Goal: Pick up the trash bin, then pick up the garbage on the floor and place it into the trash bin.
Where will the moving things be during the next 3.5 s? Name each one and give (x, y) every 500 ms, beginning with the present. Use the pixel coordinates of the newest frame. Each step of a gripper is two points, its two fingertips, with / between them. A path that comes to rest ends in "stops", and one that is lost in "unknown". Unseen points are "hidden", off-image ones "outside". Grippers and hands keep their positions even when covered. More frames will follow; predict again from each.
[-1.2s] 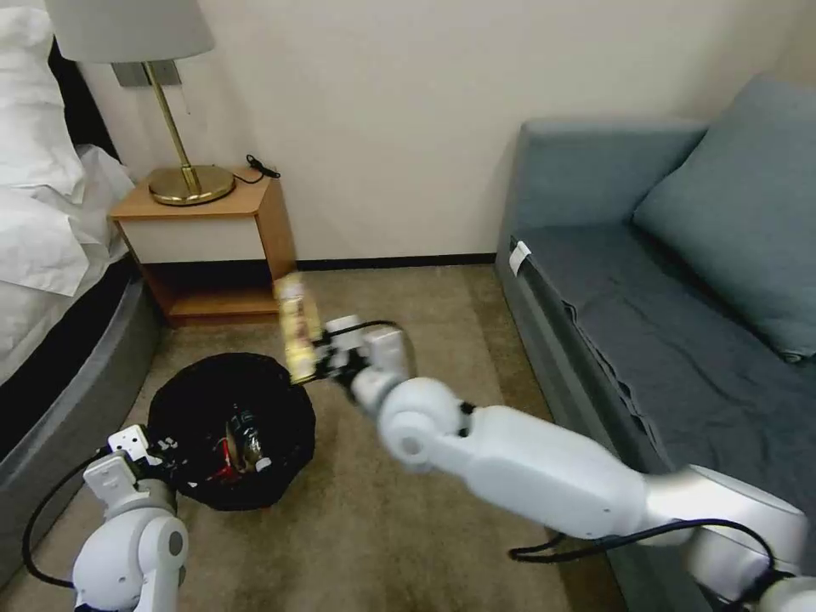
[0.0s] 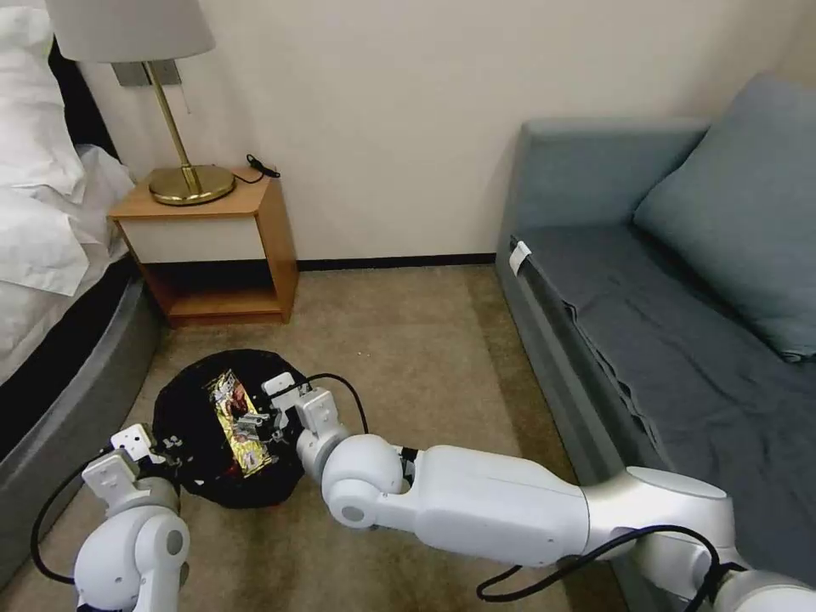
trash bin with black liner: (235, 428) (240, 437) (245, 445) (250, 454) stops
yellow snack wrapper: (240, 422) (241, 429) (243, 436) (245, 442) stops
robot's left gripper: (166, 436)/(168, 435) (187, 449)/(189, 447) (193, 473)/(195, 472) (179, 479)/(192, 468) (145, 458)/(191, 433) (162, 385)/(223, 376) (184, 369)/(251, 369) (181, 373)/(249, 372)
robot's right gripper: (281, 385)/(237, 408) (301, 345)/(244, 370) (334, 338)/(278, 356) (354, 343)/(301, 359) (383, 333)/(331, 345) (485, 272)/(428, 277) (636, 316)/(558, 309) (626, 343)/(549, 333)

